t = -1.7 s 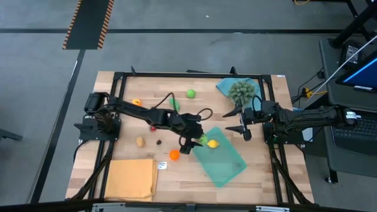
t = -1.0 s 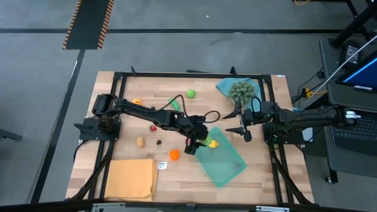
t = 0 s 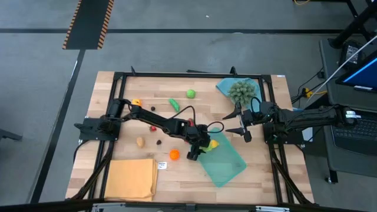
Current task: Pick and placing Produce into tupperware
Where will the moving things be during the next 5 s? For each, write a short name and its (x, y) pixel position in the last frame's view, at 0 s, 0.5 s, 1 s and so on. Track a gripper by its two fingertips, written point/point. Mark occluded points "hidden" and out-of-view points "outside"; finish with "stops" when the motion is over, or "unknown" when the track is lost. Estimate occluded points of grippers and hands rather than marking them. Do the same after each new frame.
robot's left gripper: (208, 144)/(206, 152) (208, 143)/(205, 153) (207, 136)/(203, 146) (189, 126)/(185, 138) (172, 115)/(172, 126) (168, 106)/(169, 116) (167, 103)/(169, 113) (169, 99)/(171, 109) (169, 90)/(171, 99) (171, 89)/(171, 98) (173, 92)/(170, 101)
robot's right gripper: (226, 131)/(223, 120) (226, 131)/(223, 120) (226, 131)/(223, 120) (226, 131)/(223, 120) (224, 126)/(222, 116) (223, 119)/(223, 108) stops

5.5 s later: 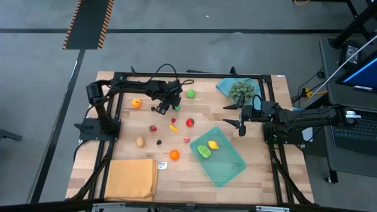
green cucumber: (174, 105) (174, 105) (174, 105) (174, 105) (175, 105) (175, 105) (176, 104) (181, 101) (191, 94) stops
robot's left gripper: (173, 97)/(169, 105) (174, 99)/(170, 106) (174, 99)/(170, 106) (175, 100)/(171, 107) (174, 103)/(172, 107) (173, 103)/(172, 107) (174, 102)/(173, 106) (184, 101)/(183, 105) (195, 92)/(194, 96) (197, 92)/(197, 97) (197, 94)/(196, 99)
robot's right gripper: (223, 120)/(223, 108) (223, 120)/(223, 108) (223, 120)/(223, 108) (223, 119)/(223, 108) (223, 119)/(223, 108) (223, 120)/(223, 108) (223, 120)/(223, 108) (223, 119)/(223, 108) (217, 116)/(219, 105) (207, 107)/(210, 96) (192, 103)/(194, 92)

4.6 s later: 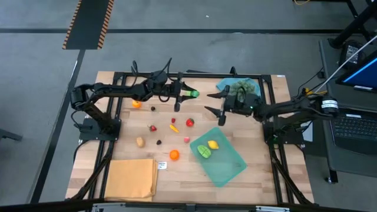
green cucumber: (194, 94) (194, 95) (194, 95) (194, 95) (195, 94) (199, 93) (209, 103) (216, 120) (221, 136) (221, 150) (220, 161)
robot's left gripper: (197, 92)/(196, 97) (197, 94)/(196, 99) (197, 94)/(196, 99) (197, 94)/(196, 99) (195, 92)/(194, 99) (185, 90)/(185, 96) (174, 96)/(174, 102) (165, 106)/(164, 112) (165, 108)/(164, 115) stops
robot's right gripper: (204, 107)/(206, 96) (190, 103)/(192, 91) (190, 99)/(191, 91) (190, 98)/(191, 93) (190, 96)/(191, 91) (194, 95)/(195, 90) (205, 107)/(205, 102) (212, 126)/(212, 121) (219, 140)/(220, 136) (223, 157)/(225, 153) (223, 165)/(225, 160)

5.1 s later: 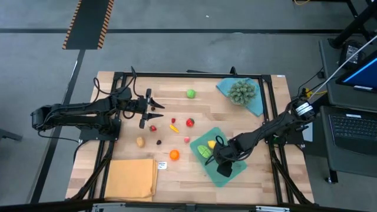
robot's left gripper: (165, 109)/(164, 115) (165, 109)/(164, 116) (165, 109)/(164, 116) (165, 108)/(164, 115) (161, 97)/(162, 103) (151, 97)/(153, 102) (149, 99)/(150, 104) (150, 101)/(151, 107) (153, 107)/(152, 113) (158, 107)/(156, 113) (159, 108)/(157, 113)
robot's right gripper: (223, 165)/(225, 160) (220, 163)/(222, 158) (213, 143)/(215, 136) (201, 132)/(203, 126) (195, 123)/(197, 117) (197, 115)/(198, 109) (197, 110)/(199, 104) stops

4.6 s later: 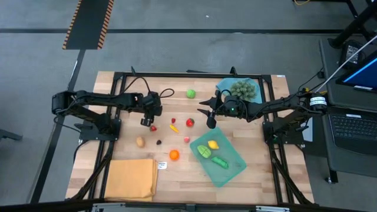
dark blackberry: hidden hidden hidden hidden hidden hidden (175, 109) (184, 120) (196, 130) (202, 137) (206, 142)
robot's left gripper: (158, 108)/(156, 113) (158, 109)/(156, 114) (156, 110)/(155, 114) (155, 113)/(155, 113) (160, 108)/(160, 108) (172, 103)/(172, 103) (178, 109)/(178, 109) (185, 121)/(185, 121) (202, 134)/(202, 134) (207, 143)/(207, 143) (209, 142)/(209, 142)
robot's right gripper: (198, 109)/(199, 103) (198, 110)/(200, 104) (198, 110)/(200, 104) (198, 110)/(200, 104) (198, 109)/(200, 103) (206, 110)/(207, 103) (219, 114)/(220, 107) (223, 121)/(223, 115) (224, 125)/(223, 118) (224, 128)/(223, 121) (224, 128)/(223, 121)

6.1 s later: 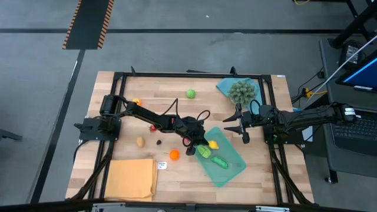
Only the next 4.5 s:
robot's left gripper: (209, 145)/(209, 145) (209, 144)/(209, 146) (213, 139)/(212, 144) (209, 134)/(208, 137) (199, 131)/(198, 132) (176, 119)/(176, 120) (172, 118)/(172, 119) (172, 112)/(172, 114) stops
robot's right gripper: (224, 128)/(223, 122) (224, 128)/(223, 122) (224, 129)/(223, 122) (224, 129)/(223, 122) (224, 128)/(223, 122) (224, 127)/(223, 120) (220, 118)/(220, 112) (207, 113)/(207, 107) (202, 109)/(203, 103) (202, 111)/(203, 101)

